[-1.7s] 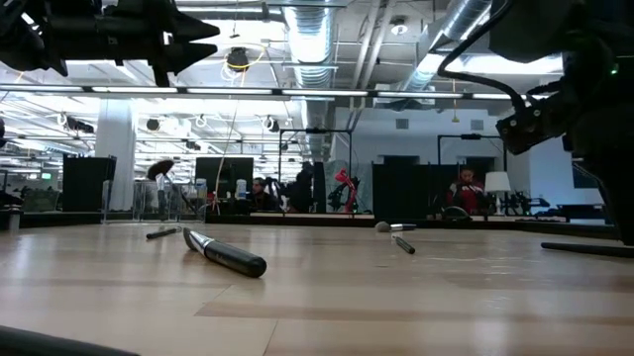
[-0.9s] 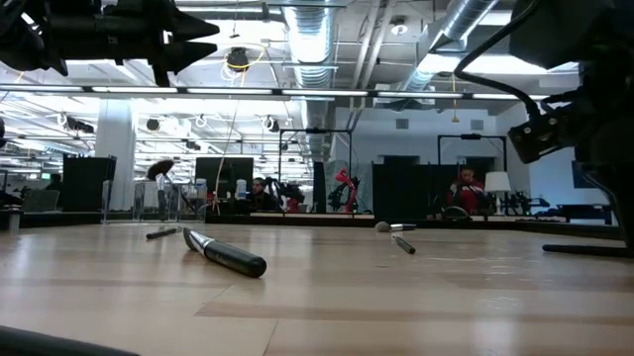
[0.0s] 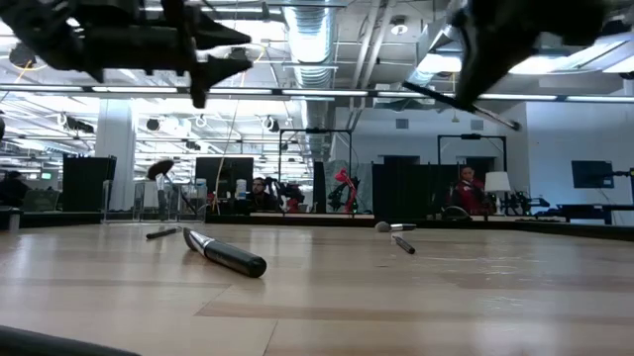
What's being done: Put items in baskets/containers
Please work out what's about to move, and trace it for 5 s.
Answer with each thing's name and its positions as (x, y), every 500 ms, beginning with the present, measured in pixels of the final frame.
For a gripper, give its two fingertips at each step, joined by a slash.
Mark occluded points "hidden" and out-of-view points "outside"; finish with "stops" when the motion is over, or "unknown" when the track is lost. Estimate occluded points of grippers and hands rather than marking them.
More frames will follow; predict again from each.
slim black makeup brush: (462, 106) (421, 92) (386, 79) (372, 68) (359, 58) (350, 53) (345, 53) (329, 83) (320, 67) stops
robot's left gripper: (254, 63)/(252, 42) (313, 89)/(311, 65) (342, 87)/(339, 57) (343, 81)/(341, 49) (342, 60)/(336, 26) (348, 67)/(344, 35) (346, 63)/(345, 59) (333, 105)/(334, 103) (324, 77)/(324, 75) (323, 69)/(323, 67) (326, 80)/(326, 78)
robot's right gripper: (457, 109)/(456, 108) (398, 93)/(397, 92) (381, 76)/(380, 75) (358, 55)/(357, 53) (360, 49)/(359, 48) (349, 57)/(348, 56) (349, 56)/(346, 51) (365, 36)/(367, 34) (357, 30)/(360, 34) (338, 34)/(339, 46) (316, 34)/(318, 50)

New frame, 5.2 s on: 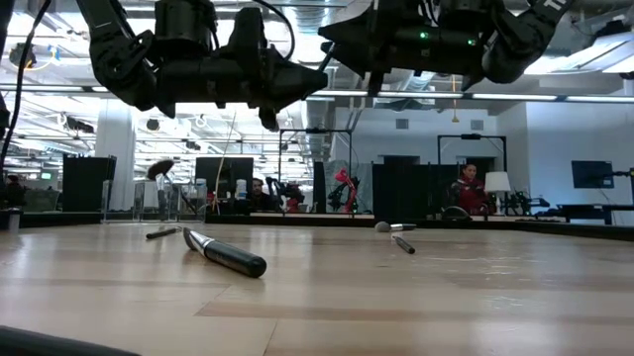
slim black makeup brush: (321, 69) (321, 75) (320, 85) (320, 94) (319, 104) (288, 109) (257, 114) (226, 120) (199, 129) (172, 137) (158, 145)
robot's left gripper: (326, 81)/(326, 79) (326, 88)/(326, 86) (325, 105)/(325, 99) (326, 97)/(326, 88) (329, 93)/(330, 85) (329, 91)/(329, 90) (317, 108)/(318, 106) (223, 122)/(224, 121) (178, 141)/(180, 141) (166, 144)/(168, 144) (158, 150)/(160, 150)
robot's right gripper: (318, 35)/(319, 46) (317, 47)/(318, 49) (312, 76)/(312, 77) (306, 82)/(307, 83) (305, 78)/(306, 79) (304, 73)/(305, 74) (312, 74)/(315, 83) (322, 66)/(326, 75) (322, 66)/(325, 74) (323, 71)/(326, 78) (324, 73)/(327, 80)

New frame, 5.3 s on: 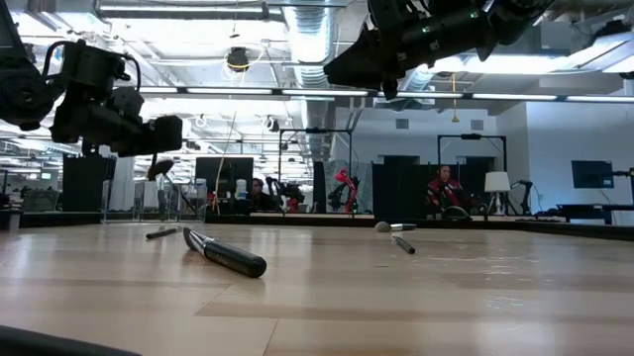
slim black makeup brush: (156, 149) (139, 156) (134, 174) (129, 192) stops
robot's left gripper: (160, 150)/(162, 149) (143, 151)/(145, 151) (139, 161)/(144, 161) (137, 164)/(143, 164) (173, 138)/(178, 138) (224, 94)/(227, 93) (222, 141)/(226, 140) (186, 190)/(196, 183) (140, 224)/(156, 222) (160, 225)/(177, 224) (159, 232)/(168, 233)
robot's right gripper: (324, 73)/(327, 80) (325, 76)/(327, 83) (325, 77)/(328, 84) (325, 77)/(328, 84) (326, 81)/(329, 87) (347, 125)/(352, 130) (350, 130)/(355, 134) (347, 117)/(351, 121) (343, 105)/(347, 108) stops

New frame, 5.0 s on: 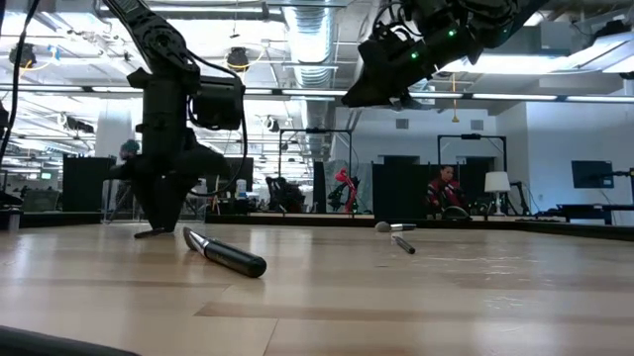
thin black fine-tipped makeup brush: (156, 232) (129, 230) (170, 181) (194, 129) (189, 202) (185, 223) (186, 223) (186, 223) (186, 223) (192, 223) (220, 227)
robot's left gripper: (159, 232)/(168, 233) (171, 230)/(171, 230) (206, 174)/(206, 174) (214, 115)/(214, 115) (197, 126)/(197, 126) (200, 171)/(201, 171) (192, 199)/(196, 203) (178, 211)/(186, 214) (167, 222)/(174, 226) (174, 228)/(177, 229) (191, 233)/(192, 233)

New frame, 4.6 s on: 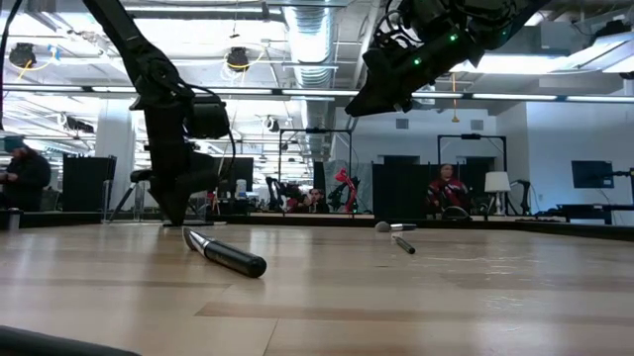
thin black fine-tipped makeup brush: (194, 223) (226, 227) (236, 216) (231, 199) (226, 183) (230, 152) (270, 64) (273, 179) (337, 227) (357, 230) (364, 229)
robot's left gripper: (176, 229)/(177, 229) (194, 235)/(194, 235) (205, 215)/(206, 214) (208, 206)/(209, 206) (197, 229)/(198, 229) (229, 146)/(229, 146) (259, 81)/(259, 81) (274, 89)/(274, 89) (275, 90)/(275, 90) (256, 50)/(256, 50) (251, 42)/(251, 42)
robot's right gripper: (346, 112)/(350, 114) (346, 112)/(350, 115) (345, 111)/(349, 114) (345, 111)/(349, 114) (332, 150)/(336, 152) (320, 122)/(321, 128) (308, 33)/(305, 47) (275, 37)/(273, 59) (277, 97)/(278, 106) (348, 201)/(356, 203) (363, 212)/(372, 212)

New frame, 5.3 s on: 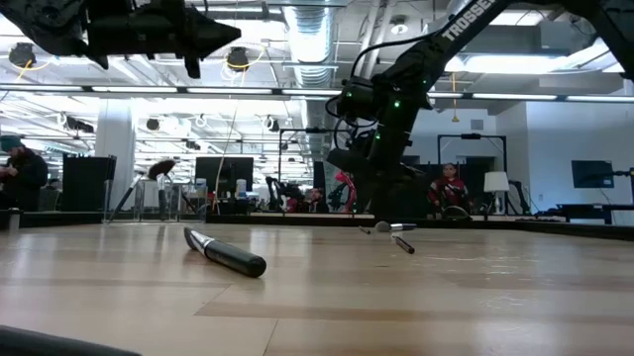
thin black fine-tipped makeup brush: (365, 229) (367, 229) (370, 229) (370, 201) (367, 131) (364, 60) (359, 17) (347, 21) (337, 27) stops
robot's left gripper: (240, 33)/(240, 33) (227, 20)/(227, 20) (227, 17)/(227, 17) (228, 20)/(228, 20) (228, 21)/(228, 21) (239, 16)/(238, 12) (285, 4)/outside (322, 0)/outside outside outside outside
robot's right gripper: (360, 213)/(369, 214) (354, 225)/(363, 226) (360, 242)/(367, 242) (369, 238)/(370, 238) (351, 163)/(351, 163) (341, 44)/(341, 44) outside outside (326, 8)/(326, 9) (326, 3)/(326, 3) (326, 3)/(326, 3)

